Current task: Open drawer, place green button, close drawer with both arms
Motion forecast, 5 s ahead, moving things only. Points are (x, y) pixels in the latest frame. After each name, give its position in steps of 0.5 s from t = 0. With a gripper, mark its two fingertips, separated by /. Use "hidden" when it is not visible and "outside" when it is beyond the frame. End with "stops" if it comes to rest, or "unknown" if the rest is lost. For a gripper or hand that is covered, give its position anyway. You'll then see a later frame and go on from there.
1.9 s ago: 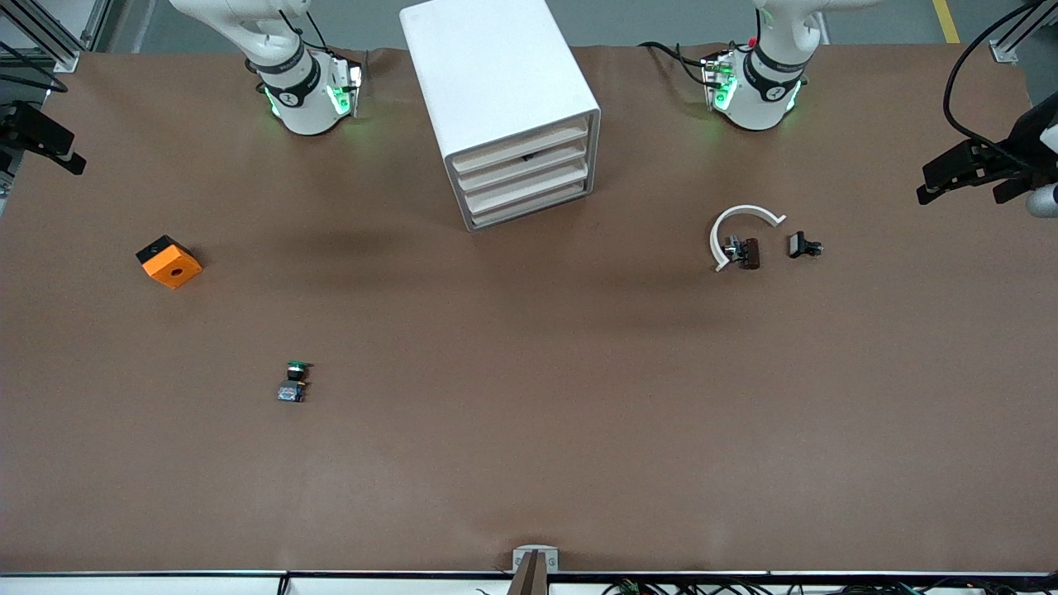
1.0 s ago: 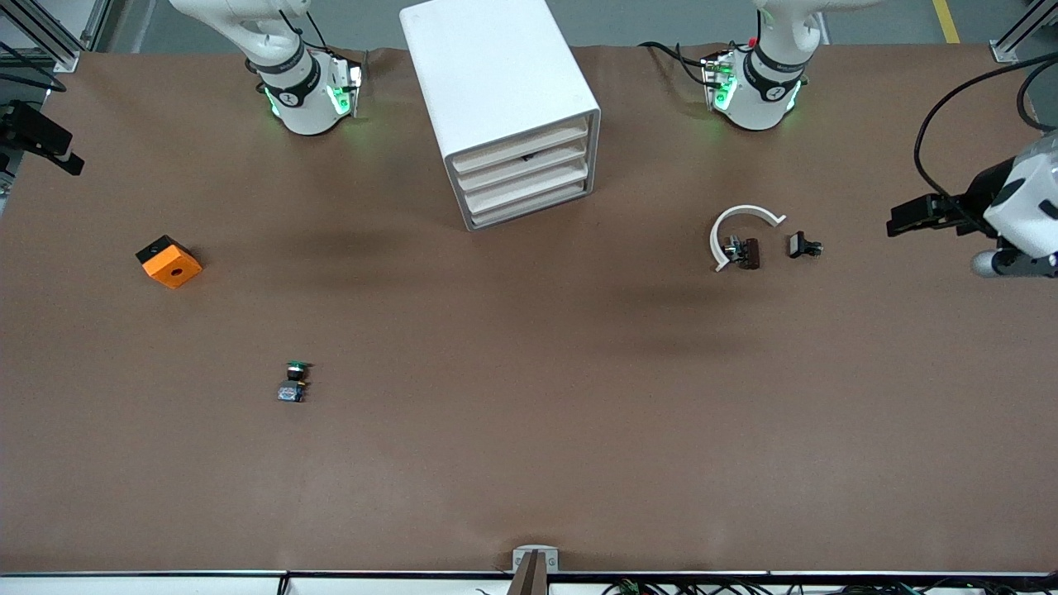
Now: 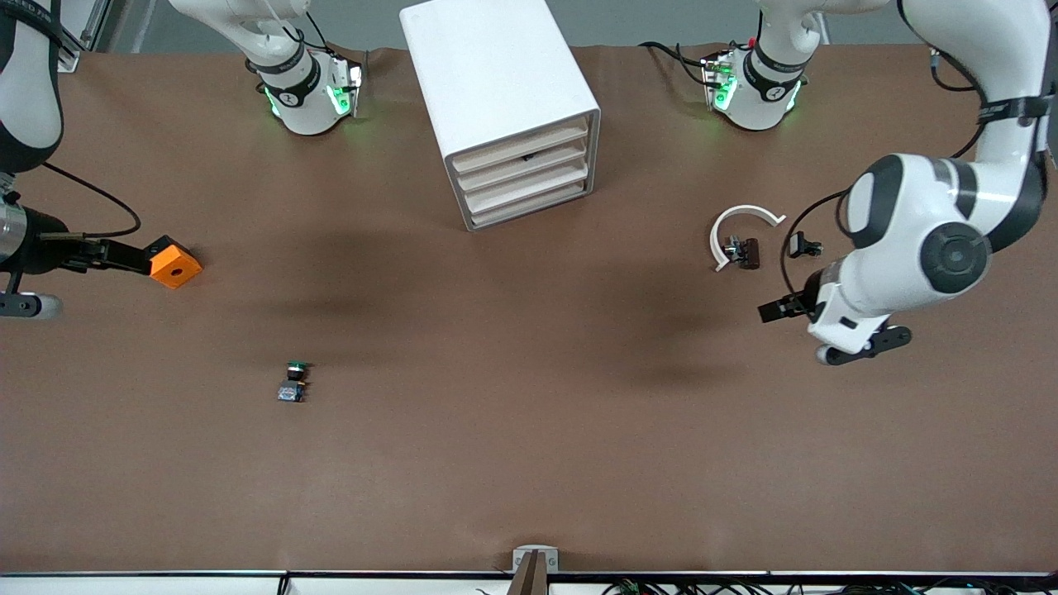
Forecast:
robot's left gripper: (764, 314)/(812, 299) (706, 326)/(747, 299) (654, 321)/(682, 283) (627, 309)/(644, 265) (595, 276)/(604, 236) (580, 230)/(585, 203) (575, 221)/(580, 197) (569, 207)/(573, 185) (567, 183)/(571, 166) (566, 175)/(569, 161) (564, 168)/(565, 163)
robot's right gripper: (87, 267)/(147, 268) (107, 304)/(163, 312) (185, 365)/(234, 371) (237, 395)/(282, 398) (265, 394)/(306, 399) (268, 391)/(310, 395) (266, 390)/(307, 394) (276, 391)/(305, 393) (282, 391)/(300, 392) stops

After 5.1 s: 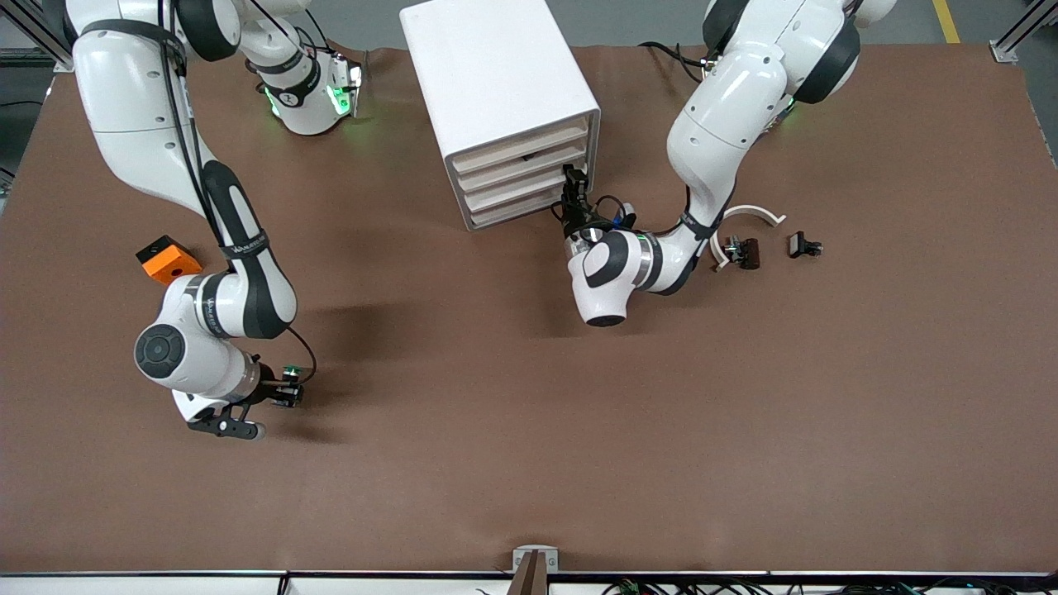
green push button: (289, 385) (293, 387) (334, 365) (428, 307) (522, 250) (554, 223) (567, 223) stops
white drawer: (509, 144) (514, 155) (522, 178) (529, 194) (536, 210) stops
robot's left gripper: (565, 169)/(566, 164) (569, 185)/(571, 179) (578, 207)/(579, 200) (587, 234)/(588, 226) (590, 245)/(593, 231) (592, 262)/(599, 229) (598, 276)/(612, 238) (600, 293)/(629, 254) (603, 321)/(637, 290) (591, 346)/(628, 320) (595, 367)/(634, 346)
robot's right gripper: (277, 395)/(296, 398) (282, 396)/(300, 401) (320, 372)/(337, 381) (430, 309)/(445, 322) (504, 253)/(519, 266) (536, 230)/(551, 241) (551, 229)/(565, 240) (550, 230)/(564, 241) (553, 229)/(566, 241) stops

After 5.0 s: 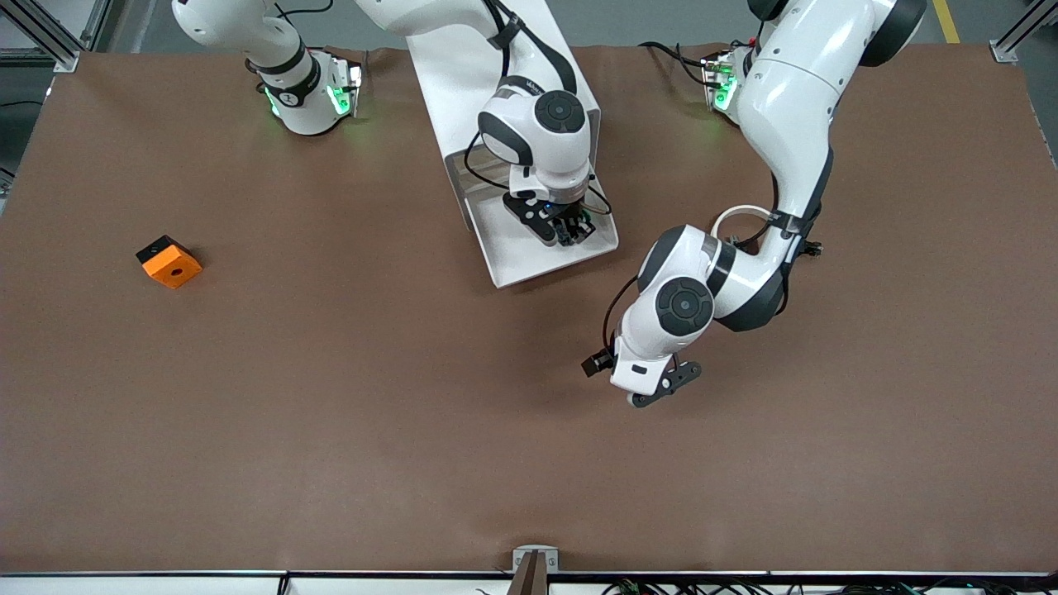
green push button: (572, 226) (572, 226) (572, 226) (572, 226) (571, 226) (570, 225) (563, 204) (555, 183) hidden hidden hidden
white drawer: (536, 212) (536, 212) (536, 212) (536, 212) (536, 212) (536, 212) (528, 191) (519, 168) (513, 153) (510, 145) (509, 144)
robot's left gripper: (595, 367)/(634, 346) (594, 366)/(634, 346) (593, 365)/(633, 345) (587, 355)/(627, 336) (562, 321)/(602, 306) (546, 292)/(586, 278) (538, 259)/(578, 243) (528, 237)/(567, 220) (520, 223)/(558, 205) (511, 210)/(548, 192) (504, 204)/(541, 185)
robot's right gripper: (558, 228)/(571, 240) (554, 225)/(579, 247) (538, 234)/(573, 259) (434, 263)/(483, 283) (231, 287)/(287, 299) (79, 277)/(140, 282) (47, 269)/(112, 273) (6, 221)/(76, 227) outside/(47, 187) (7, 150)/(74, 153) (24, 145)/(91, 147)

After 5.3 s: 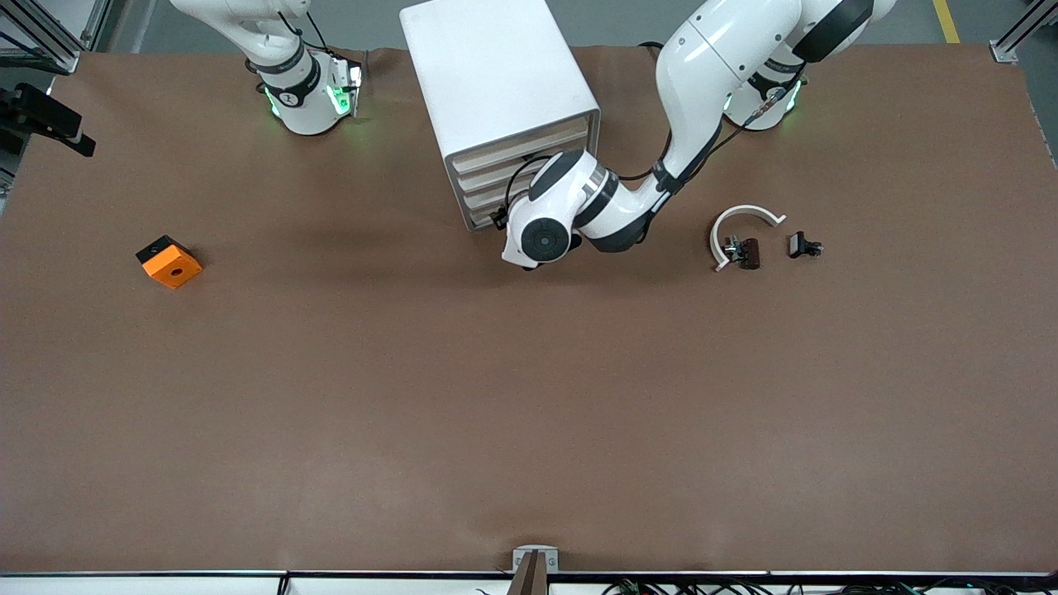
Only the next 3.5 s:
robot's left gripper: (504, 208)/(540, 188) (533, 267)/(571, 243) (617, 293)/(664, 270) (762, 269)/(818, 255) (887, 205)/(948, 203) (897, 207)/(960, 206) (922, 205)/(989, 205) (926, 206)/(996, 205)

